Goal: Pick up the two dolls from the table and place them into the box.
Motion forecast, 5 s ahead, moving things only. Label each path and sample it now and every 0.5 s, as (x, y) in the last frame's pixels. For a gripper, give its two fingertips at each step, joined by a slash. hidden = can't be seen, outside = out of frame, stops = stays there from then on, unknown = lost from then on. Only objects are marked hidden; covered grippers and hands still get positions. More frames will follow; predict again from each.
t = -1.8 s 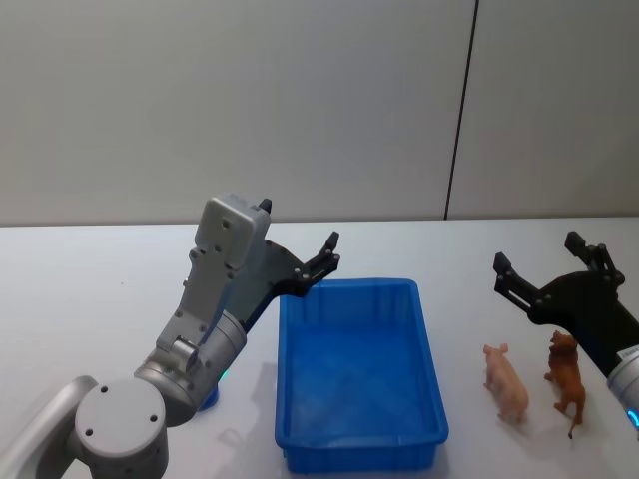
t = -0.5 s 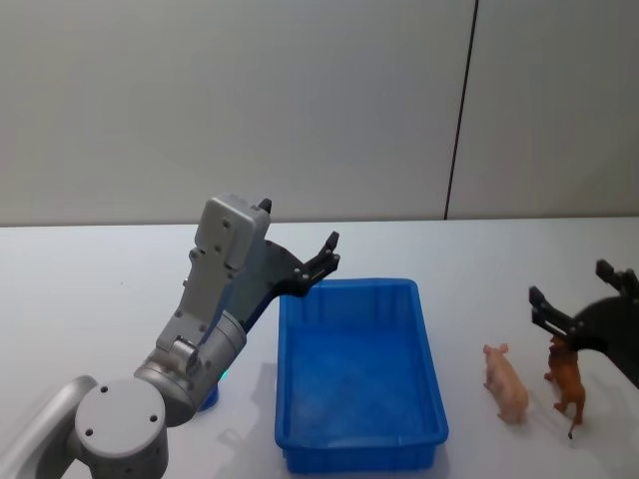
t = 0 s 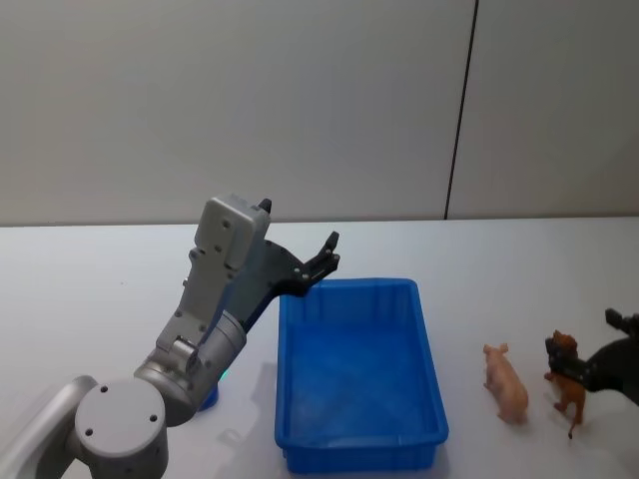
brown toy lion: (566, 376) (566, 376) (566, 376) (562, 361) (543, 324) (501, 325) (450, 360) (398, 395) (388, 400) stops
robot's right gripper: (549, 343)/(606, 314) (545, 384)/(597, 355) (546, 397)/(583, 378) (561, 380)/(577, 373) (548, 336)/(565, 328) (491, 307)/(507, 298) (411, 328)/(424, 316) (369, 351)/(399, 321) (399, 345)/(446, 305) (445, 361)/(495, 326) (473, 393)/(522, 360)

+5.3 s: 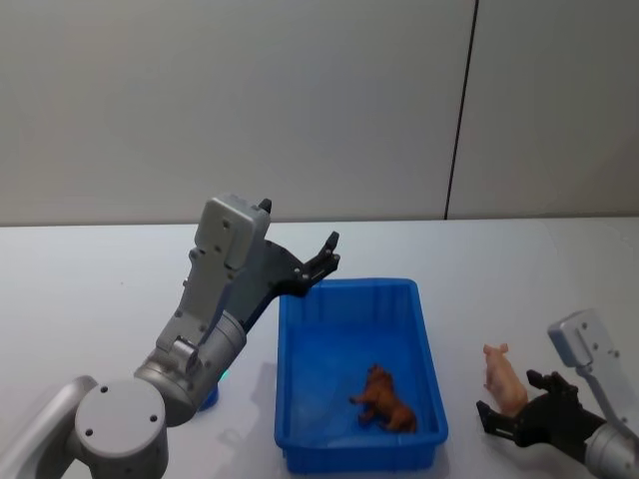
pink toy pig: (505, 383) (504, 376) (495, 349) (457, 309) (422, 305) (401, 325) (379, 344) (374, 348) stops
robot's left gripper: (269, 198)/(332, 231) (269, 198)/(332, 231) (269, 198)/(332, 231) (269, 198)/(332, 231) (269, 198)/(332, 231) (269, 198)/(332, 231) (269, 198)/(332, 231) (251, 208)/(316, 238) (196, 267)/(265, 290) (168, 329)/(235, 350) (163, 360)/(225, 380)
robot's right gripper: (479, 407)/(527, 375) (492, 402)/(519, 385) (490, 371)/(509, 359) (450, 322)/(470, 308) (387, 326)/(413, 302) (382, 338)/(429, 295) (433, 338)/(482, 298) (454, 341)/(503, 302) (460, 341)/(510, 302) stops

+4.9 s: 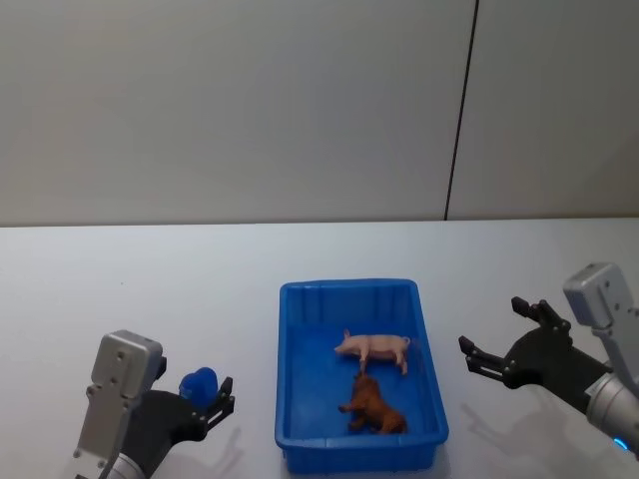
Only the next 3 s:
small blue toy: (199, 389) (199, 389) (199, 389) (200, 386) (211, 373) (257, 325) (303, 276)
robot's left gripper: (164, 356)/(227, 377) (165, 364)/(224, 385) (175, 364)/(223, 383) (188, 371)/(210, 381) (198, 352)/(212, 360) (240, 285)/(251, 292) (298, 243)/(318, 256)

